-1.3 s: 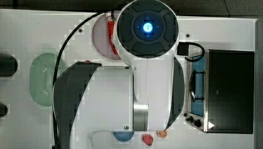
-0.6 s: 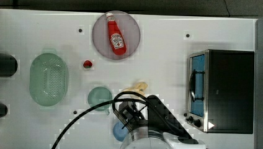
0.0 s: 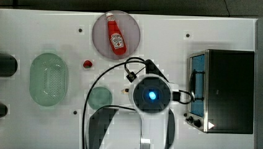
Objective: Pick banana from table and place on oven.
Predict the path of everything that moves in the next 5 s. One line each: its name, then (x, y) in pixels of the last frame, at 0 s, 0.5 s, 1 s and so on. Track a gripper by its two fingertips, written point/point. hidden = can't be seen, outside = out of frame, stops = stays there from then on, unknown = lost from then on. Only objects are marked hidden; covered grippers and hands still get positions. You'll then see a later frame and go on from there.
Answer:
peeled yellow banana: (136, 91) (136, 91) (136, 91) (136, 91) hidden hidden hidden (165, 72) (190, 81) (222, 92) (241, 99)
gripper: (148, 100)/(135, 82) (146, 97)/(135, 82) (145, 87)/(135, 73) (141, 101)/(132, 90) (137, 93)/(133, 88) (139, 85)/(135, 80) (146, 89)/(141, 83) (161, 83)/(154, 72) (219, 78)/(213, 69) (249, 107)/(242, 99) (258, 110)/(242, 92)

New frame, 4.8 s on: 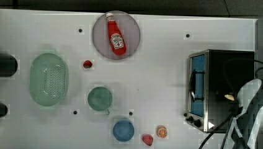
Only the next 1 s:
gripper: (254, 109)/(243, 97) (254, 101)/(236, 83) (224, 98)/(205, 78)

